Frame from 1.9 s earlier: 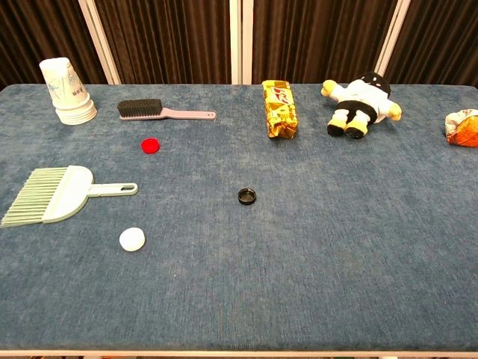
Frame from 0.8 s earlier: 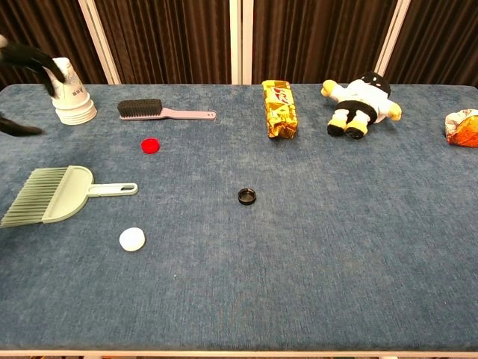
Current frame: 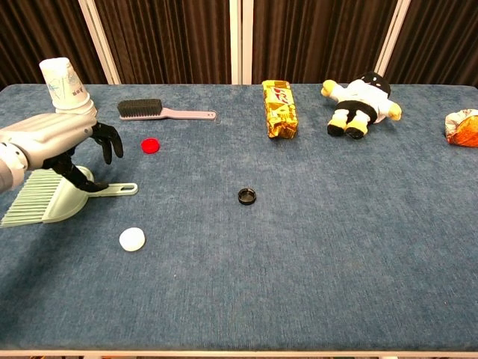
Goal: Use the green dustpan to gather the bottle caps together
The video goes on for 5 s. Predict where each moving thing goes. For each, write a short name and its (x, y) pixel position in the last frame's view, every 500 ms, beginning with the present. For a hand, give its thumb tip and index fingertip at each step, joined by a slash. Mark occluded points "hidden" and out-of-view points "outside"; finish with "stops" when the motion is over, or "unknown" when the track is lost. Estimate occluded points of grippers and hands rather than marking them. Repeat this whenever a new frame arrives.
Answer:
green dustpan brush: (64, 194) (64, 194) (64, 194) (67, 197) (40, 181) (45, 188) (106, 207) (162, 203) (219, 183) (255, 144) (213, 181)
white bottle cap: (132, 239) (132, 239) (132, 239) (132, 239) (132, 239) (132, 239) (132, 239) hidden (217, 206) stops
five-fingered robot hand: (108, 185)/(120, 156) (99, 197)/(116, 172) (102, 200)/(119, 180) (108, 200)/(121, 182) (78, 169)/(85, 150) (79, 165)/(82, 144) (142, 189)/(145, 165) (200, 185)/(201, 161) (257, 163)/(256, 140) (289, 126)/(295, 97) (250, 156)/(248, 135)

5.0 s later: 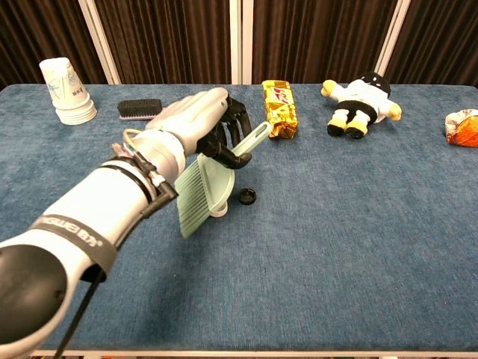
green dustpan brush: (213, 181) (261, 174) (215, 129) (173, 103) (144, 117) (167, 129) (220, 142) (214, 115) (246, 129) (230, 135) (255, 153)
white bottle cap: (217, 206) hidden hidden (241, 202) stops
red bottle cap: hidden (150, 146) (150, 146) (150, 146) (152, 146) (162, 147) (220, 154) (220, 154) (220, 154) (214, 154) (238, 185)
five-fingered robot hand: (250, 156)/(248, 135) (297, 148)/(294, 126) (246, 100)/(244, 78) (196, 73)/(194, 52) (167, 93)/(166, 75) (190, 103)/(192, 87) (245, 116)/(251, 91) (237, 83)/(238, 65) (273, 101)/(276, 82) (256, 106)/(258, 88) (284, 123)/(286, 101)

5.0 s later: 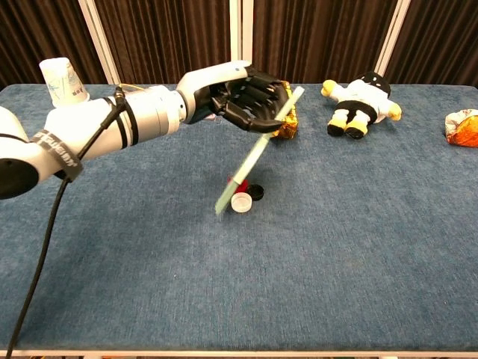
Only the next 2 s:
green dustpan brush: (255, 153) (225, 118) (124, 114) (133, 173) (133, 173)
five-fingered robot hand: (284, 123)/(286, 101) (250, 85)/(252, 60) (156, 98)/(159, 79) (140, 148)/(166, 85) outside

